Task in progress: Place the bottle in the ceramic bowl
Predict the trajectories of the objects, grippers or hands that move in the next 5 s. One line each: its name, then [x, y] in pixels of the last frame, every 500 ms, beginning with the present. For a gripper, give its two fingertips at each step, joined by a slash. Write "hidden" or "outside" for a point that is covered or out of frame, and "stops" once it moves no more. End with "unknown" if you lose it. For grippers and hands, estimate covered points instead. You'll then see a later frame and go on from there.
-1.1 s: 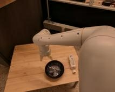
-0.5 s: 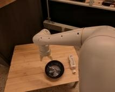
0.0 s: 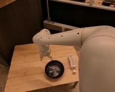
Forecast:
robot's right gripper: [40, 60]/[52, 59] [40, 60]/[52, 59] [41, 60]/[52, 59] [52, 59]/[63, 60] [63, 60]/[74, 61] [63, 60]/[73, 61] [65, 56]/[75, 57] [70, 54]/[78, 55] [69, 57]/[77, 57] [67, 61]/[76, 61] [68, 62]/[74, 63]

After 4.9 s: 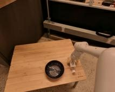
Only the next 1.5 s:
clear plastic bottle with white cap: [73, 64] [73, 64] [63, 65] [53, 66]
robot's right gripper: [68, 62]/[74, 62] [71, 62]/[72, 62] [65, 62]/[66, 62] [51, 63]/[53, 63]

